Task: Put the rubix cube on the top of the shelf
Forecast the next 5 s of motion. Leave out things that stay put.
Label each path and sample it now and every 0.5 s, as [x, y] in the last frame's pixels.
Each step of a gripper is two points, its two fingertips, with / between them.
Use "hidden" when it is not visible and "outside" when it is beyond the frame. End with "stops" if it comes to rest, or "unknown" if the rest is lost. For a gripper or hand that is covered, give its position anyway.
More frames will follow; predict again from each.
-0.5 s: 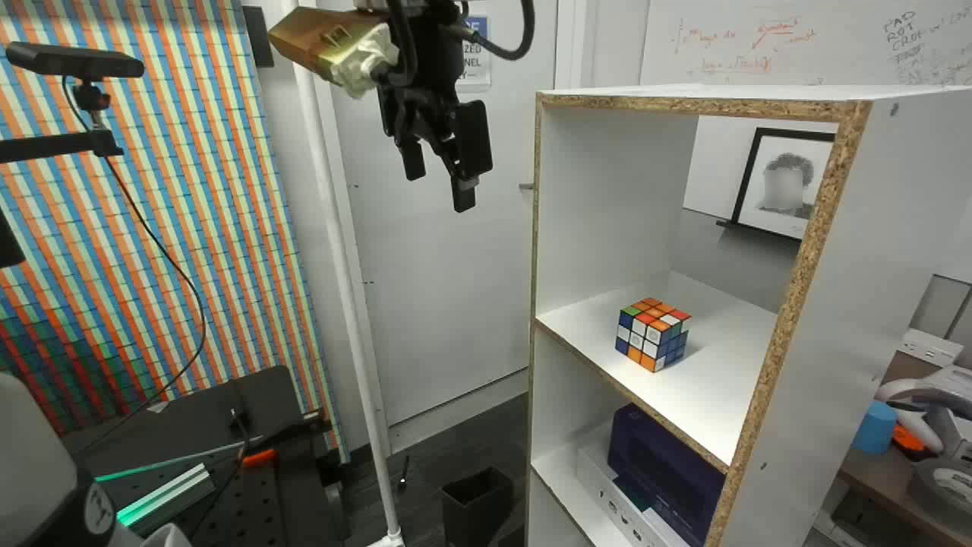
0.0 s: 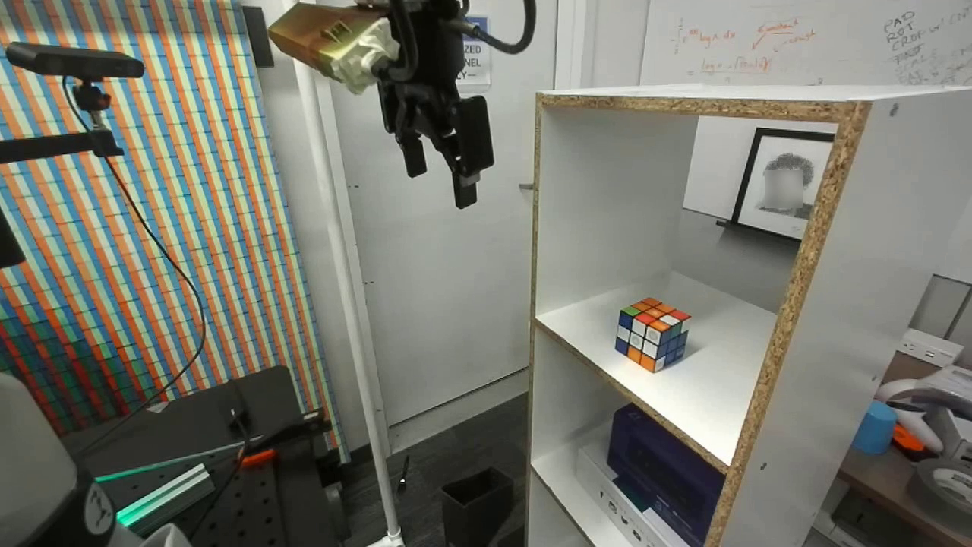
Rubik's cube: [652, 334] [652, 334] [652, 334] [652, 334] [652, 334] [652, 334] [652, 334] [652, 334] [652, 334] [642, 333] [603, 318]
gripper: [468, 205]/[421, 178] [459, 273]/[416, 241] [572, 320]/[518, 287] [631, 356]/[575, 318] [625, 412]/[574, 367] [627, 412]/[577, 367] [630, 401]/[579, 358] [674, 328]/[616, 293] [668, 340]/[612, 304] [660, 340]/[623, 316] [596, 330]/[562, 306]

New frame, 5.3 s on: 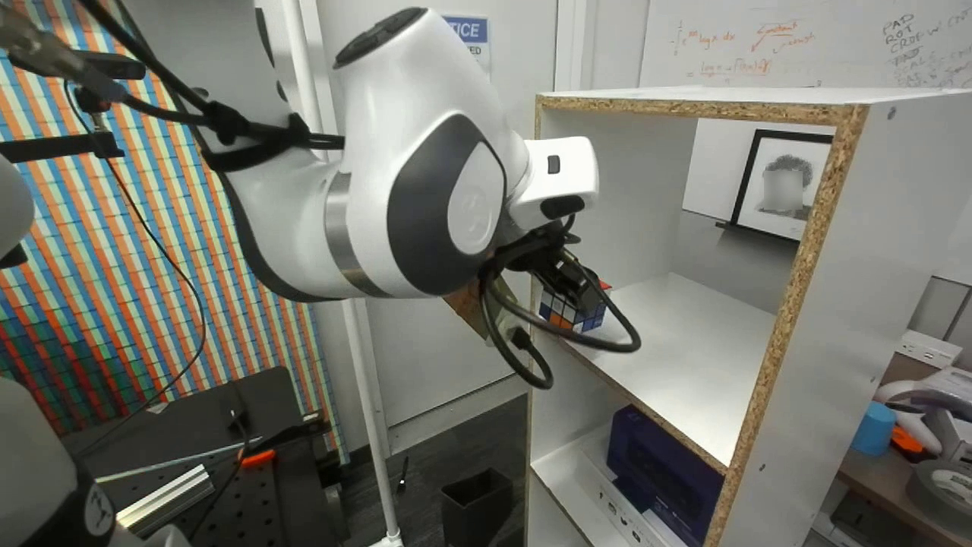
Rubik's cube: [574, 302] [543, 251] [532, 187] [504, 139] [525, 92] [589, 45] [638, 38] [645, 57] stops
gripper: [583, 308]/[550, 285] [550, 254]/[517, 235] [540, 194]/[509, 176] [497, 175]/[470, 154] [518, 22]/[485, 11] outside [655, 48]/[615, 41] [646, 19]/[589, 6] outside [505, 40]/[460, 23] [472, 102]/[433, 81]

